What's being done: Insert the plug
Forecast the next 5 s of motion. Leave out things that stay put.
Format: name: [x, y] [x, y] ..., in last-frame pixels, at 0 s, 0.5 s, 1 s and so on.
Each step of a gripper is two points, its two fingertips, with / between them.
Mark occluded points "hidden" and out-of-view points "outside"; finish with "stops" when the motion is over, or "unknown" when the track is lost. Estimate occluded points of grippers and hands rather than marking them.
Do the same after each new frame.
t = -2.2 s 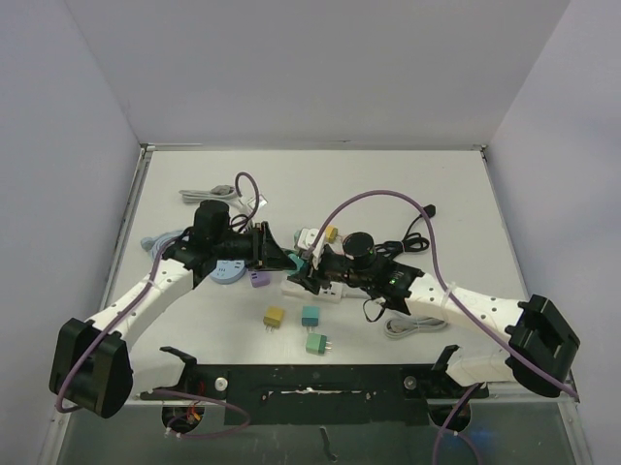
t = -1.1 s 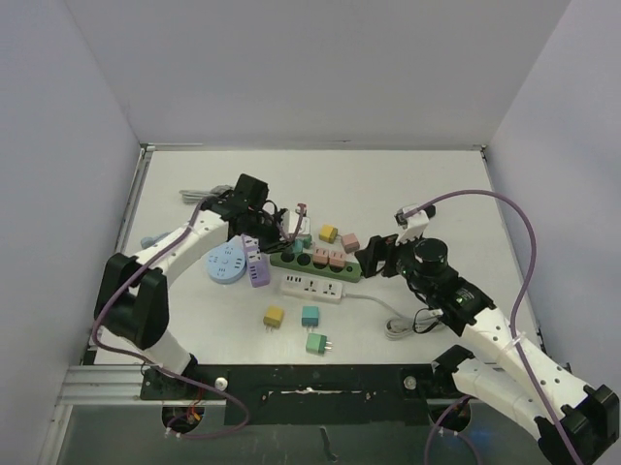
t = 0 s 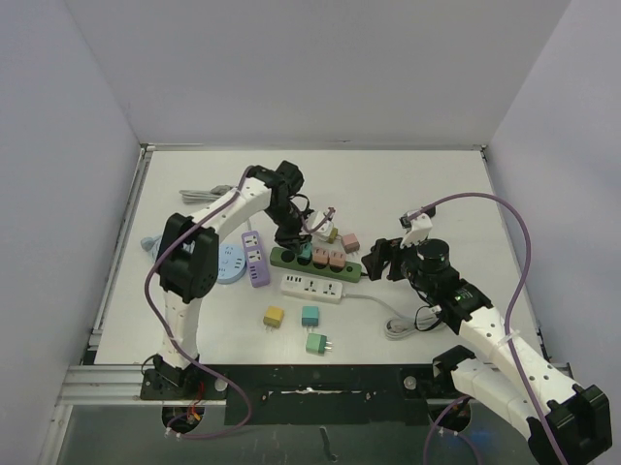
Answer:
robot's left gripper: [305, 246]/[303, 252] [304, 247]/[302, 253] [300, 246]/[298, 252] [304, 248]/[302, 254] [305, 252]/[304, 258] [305, 255]/[303, 261] [312, 256]/[306, 275] [300, 210]/[305, 237] [236, 227]/[261, 229] [241, 236]/[264, 235] [245, 238]/[267, 236]
robot's right gripper: [363, 259]/[388, 253] [364, 260]/[389, 255] [364, 260]/[389, 254] [364, 260]/[390, 254] [366, 259]/[391, 254] [378, 252]/[405, 250] [381, 255]/[408, 253] [380, 246]/[408, 246] [352, 244]/[378, 244] [339, 244]/[358, 242] [348, 243]/[360, 242]

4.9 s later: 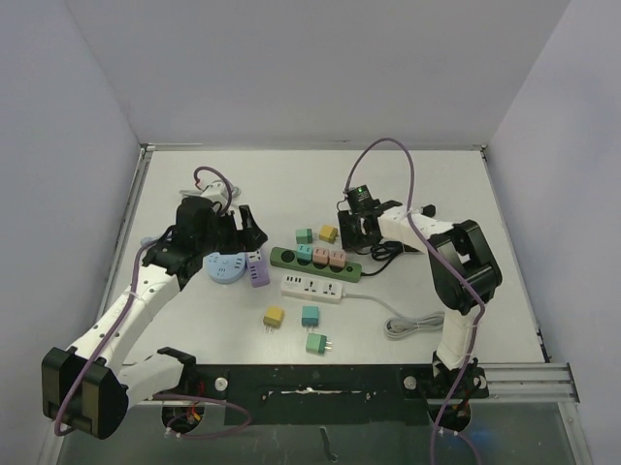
pink plug: hidden [320, 234] [310, 250] [304, 258] hidden [279, 224] [267, 227] [276, 240] [284, 250] stops
robot's left gripper: [243, 237]/[265, 236] [273, 227]/[287, 222] [298, 239]/[311, 235] [304, 256]/[312, 252] [306, 259]/[310, 258] [275, 222]/[280, 224] [263, 225]/[268, 230] [274, 239]/[275, 246] [284, 245]/[282, 252] [288, 244]/[286, 251] [290, 244]/[288, 251]
robot's right gripper: [345, 247]/[358, 245] [333, 222]/[345, 217] [306, 262]/[314, 251] [302, 266]/[310, 254] [298, 268]/[314, 248] [313, 252]/[337, 237] [341, 238]/[367, 233] [345, 243]/[371, 239] [348, 245]/[374, 241] stops

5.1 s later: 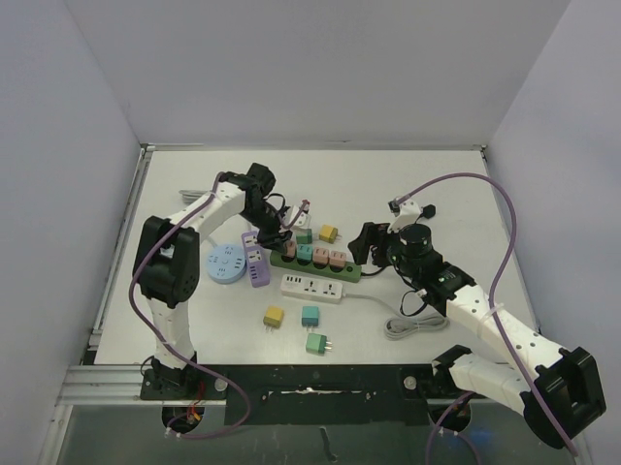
robot's left gripper: [290, 244]/[288, 251] [286, 244]/[285, 249] [288, 244]/[286, 250] [289, 245]/[287, 251] [290, 248]/[288, 253] [289, 252]/[287, 258] [288, 254]/[287, 260] [297, 250]/[291, 271] [274, 196]/[284, 222] [220, 200]/[248, 201] [229, 245]/[253, 241]
robot's right gripper: [350, 245]/[376, 242] [350, 245]/[376, 242] [350, 244]/[376, 242] [350, 246]/[375, 244] [351, 247]/[377, 245] [351, 247]/[376, 245] [351, 247]/[376, 245] [355, 243]/[379, 241] [357, 250]/[381, 249] [320, 300]/[343, 289] [311, 356]/[325, 335]

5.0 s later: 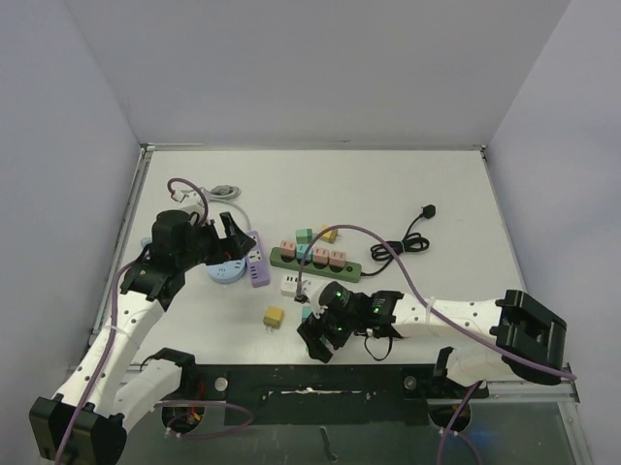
green plug: [316, 344] hidden hidden [300, 282] [284, 278] [260, 271] [238, 265] [228, 265] [219, 266] stops
robot's left gripper: [229, 245]/[253, 241] [232, 247]/[255, 242] [254, 276]/[270, 270] [272, 282]/[282, 278] [289, 291]/[296, 288] [291, 287]/[294, 285] [230, 263]/[236, 259] [215, 263]/[219, 258] stops
robot's right gripper: [311, 356]/[325, 335] [314, 351]/[320, 339] [298, 308]/[307, 296] [297, 287]/[305, 274] [291, 296]/[297, 282] [287, 299]/[298, 278] [297, 280]/[320, 262] [303, 282]/[327, 267] [309, 282]/[334, 267] [314, 283]/[339, 269] [314, 283]/[340, 269]

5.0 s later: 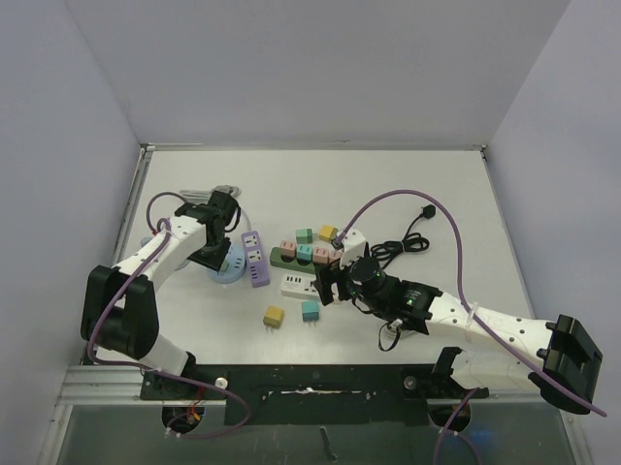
yellow plug: [274, 317] [274, 317] [274, 317] [274, 317] [274, 317] [274, 317] hidden hidden hidden hidden [280, 285]
robot's left gripper: [218, 267]/[220, 261] [216, 270]/[219, 264] [217, 269]/[220, 263] [217, 268]/[220, 262] [209, 262]/[221, 244] [187, 244]/[205, 227] [178, 234]/[206, 222] [184, 234]/[213, 224] [192, 235]/[221, 225] [230, 257]/[252, 252] [261, 288]/[274, 283]
robot's right gripper: [314, 283]/[340, 269] [315, 283]/[340, 269] [315, 283]/[340, 269] [318, 283]/[344, 270] [311, 283]/[338, 269] [268, 304]/[294, 295] [258, 308]/[284, 302] [270, 319]/[291, 311] [283, 324]/[296, 319] [284, 318]/[295, 311] [279, 290]/[287, 280]

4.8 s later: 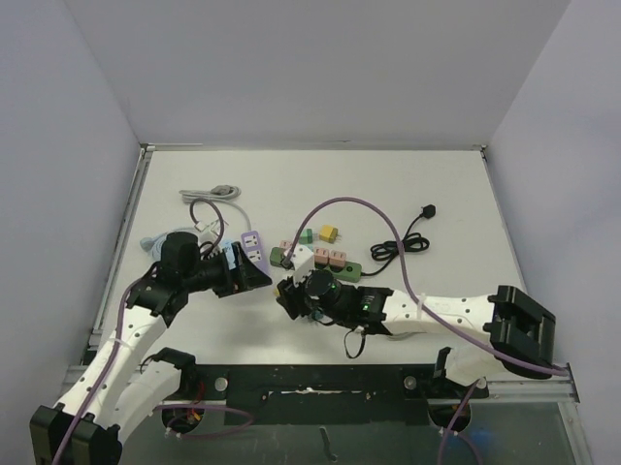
yellow plug: [280, 292] [278, 282] [270, 285] [251, 270] [238, 243] [234, 235] [228, 237] stops
robot's left gripper: [255, 285]/[270, 280] [263, 290]/[275, 284] [270, 287]/[273, 285] [245, 262]/[250, 259] [230, 238]/[234, 233] [227, 236]/[231, 231] [222, 237]/[226, 232] stops
robot's right gripper: [279, 298]/[289, 289] [270, 292]/[276, 280] [268, 295]/[276, 281] [287, 282]/[313, 268] [328, 282]/[359, 278] [357, 285]/[389, 282] [361, 283]/[393, 279] [364, 282]/[396, 277] stops

